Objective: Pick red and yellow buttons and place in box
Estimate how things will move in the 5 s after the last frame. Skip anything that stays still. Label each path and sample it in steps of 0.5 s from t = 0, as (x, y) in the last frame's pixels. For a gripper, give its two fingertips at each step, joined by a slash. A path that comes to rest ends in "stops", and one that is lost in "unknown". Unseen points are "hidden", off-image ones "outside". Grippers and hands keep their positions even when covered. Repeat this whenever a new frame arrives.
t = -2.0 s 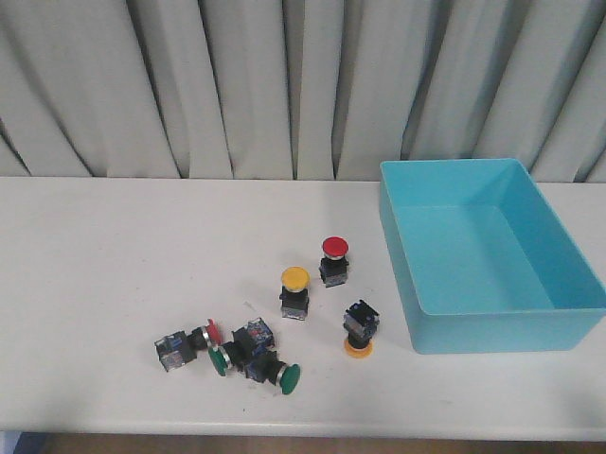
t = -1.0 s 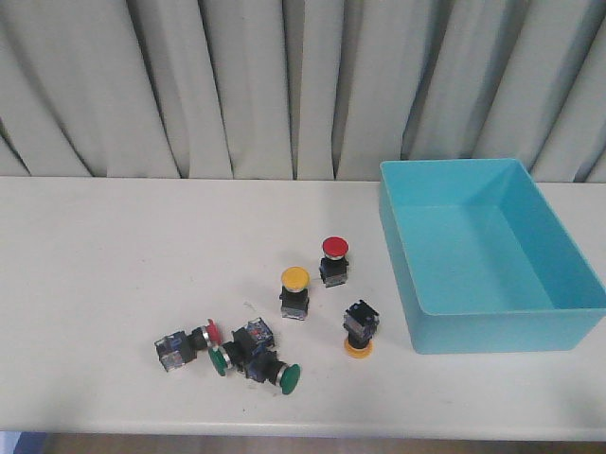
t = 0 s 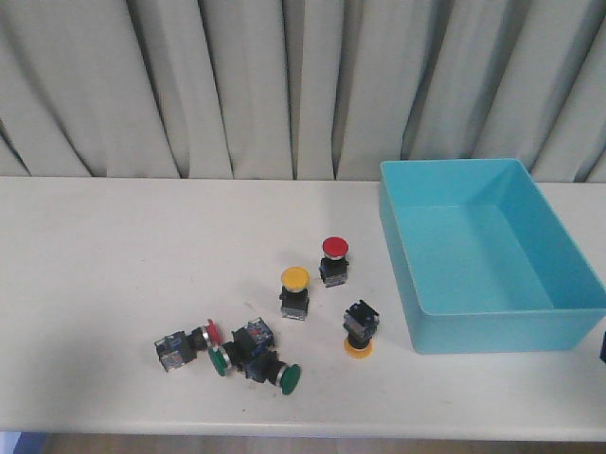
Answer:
red mushroom push button: (334, 262) (334, 262) (334, 262) (334, 262) (334, 262) (334, 262) (337, 263) (338, 262) (341, 254) (345, 221) (300, 232)
robot's left gripper: outside outside outside/(19, 300) (100, 238)/(138, 269) (252, 238)/(273, 275) (321, 229)/(337, 264) (340, 237)/(355, 268) (341, 255)/(351, 278) (343, 254)/(352, 271) (347, 219)/(358, 236) (333, 155)/(350, 170)
robot's right gripper: outside outside (582, 328)/outside stops

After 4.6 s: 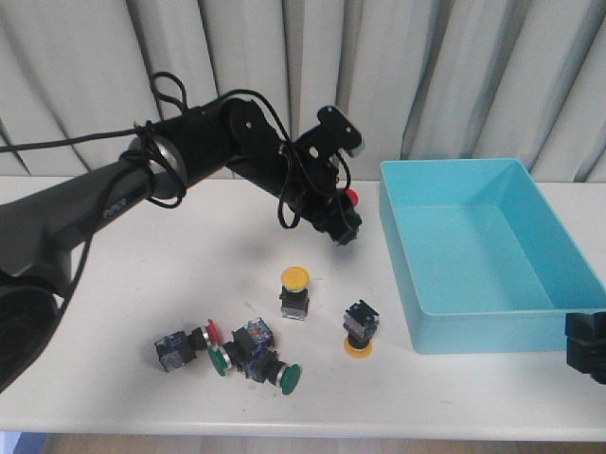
red mushroom push button: (346, 214) (289, 236) (232, 257) (218, 284) (266, 317) (281, 315) (282, 313) (282, 313) (282, 313) (282, 314) (394, 264)
robot's left gripper: (347, 210)/(359, 226) (323, 153)/(341, 169) (223, 210)/(247, 228) (201, 283)/(226, 295) (259, 316)/(281, 326) (273, 300)/(294, 304) (273, 300)/(294, 304) (274, 300)/(294, 304) (274, 300)/(294, 304) (270, 299)/(298, 307) (267, 299)/(301, 310)
robot's right gripper: (582, 328)/outside (582, 329)/outside (582, 329)/outside (582, 329)/outside (581, 328)/outside (498, 351)/(541, 325) (342, 394)/(367, 333) (267, 369)/(292, 307) (271, 355)/(287, 316) (271, 355)/(287, 316) (352, 313)/(371, 286)

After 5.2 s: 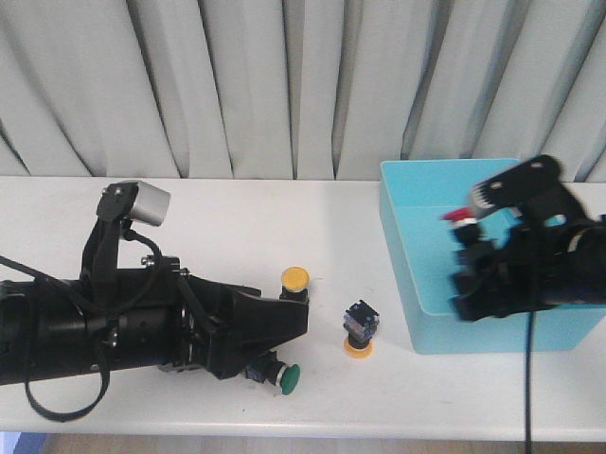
red mushroom push button: (472, 244) (488, 255) (501, 267) (496, 279) (492, 287) stops
robot's left gripper: (265, 301)/(300, 314) (253, 313)/(287, 339) (253, 313)/(287, 340) (253, 313)/(287, 340) (252, 314)/(286, 341) (244, 315)/(277, 348) (224, 316)/(254, 352) (261, 267)/(276, 306) (281, 267)/(283, 303) (300, 273)/(301, 306) (300, 284)/(300, 305)
robot's right gripper: (446, 283)/(470, 268) (519, 283)/(544, 280) (490, 296)/(513, 294) (485, 304)/(512, 303) (491, 242)/(524, 238) (450, 313)/(484, 290) (457, 364)/(489, 335) (453, 352)/(486, 324) stops

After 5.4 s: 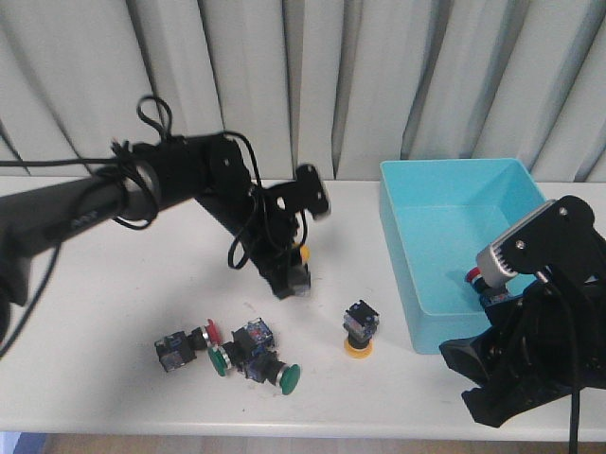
yellow mushroom push button: (296, 270) (269, 228) (277, 257) (284, 287) (293, 284) (294, 280) (294, 279) (294, 280) (324, 260) (375, 225) (404, 248)
robot's left gripper: (297, 261)/(303, 281) (262, 213)/(279, 228) (185, 301)/(204, 317) (262, 281)/(279, 290) (272, 274)/(289, 279) (273, 272)/(290, 274) (273, 271)/(290, 273) (273, 271)/(290, 273) (271, 275)/(301, 284) (260, 292)/(291, 311) (238, 302)/(267, 330)
robot's right gripper: (452, 351)/(486, 323) (451, 348)/(485, 320) (451, 344)/(484, 316) (421, 367)/(446, 332) (346, 350)/(364, 303) (295, 317)/(316, 270) (297, 310)/(314, 272) (297, 310)/(314, 272) (300, 311)/(316, 274) (379, 251)/(401, 226) (463, 229)/(488, 225)

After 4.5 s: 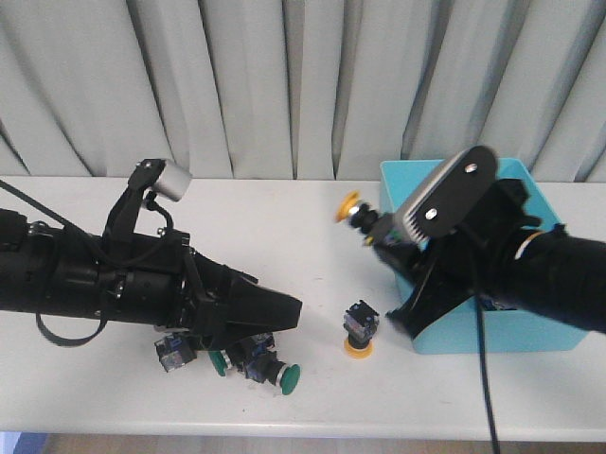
yellow mushroom push button: (375, 225) (404, 248) (434, 271) (441, 282) stops
robot's left gripper: (260, 292)/(291, 311) (238, 302)/(267, 330) (237, 302)/(266, 332) (237, 303)/(265, 333) (233, 305)/(261, 336) (224, 311)/(250, 346) (229, 316)/(242, 334) (235, 324)/(235, 324) (235, 324)/(235, 324) (135, 272)/(135, 272) outside
robot's right gripper: (379, 251)/(401, 226) (463, 229)/(488, 225) (439, 278)/(460, 278) (437, 275)/(463, 274) (490, 234)/(520, 227) (574, 351)/outside (601, 354)/outside (604, 354)/outside stops

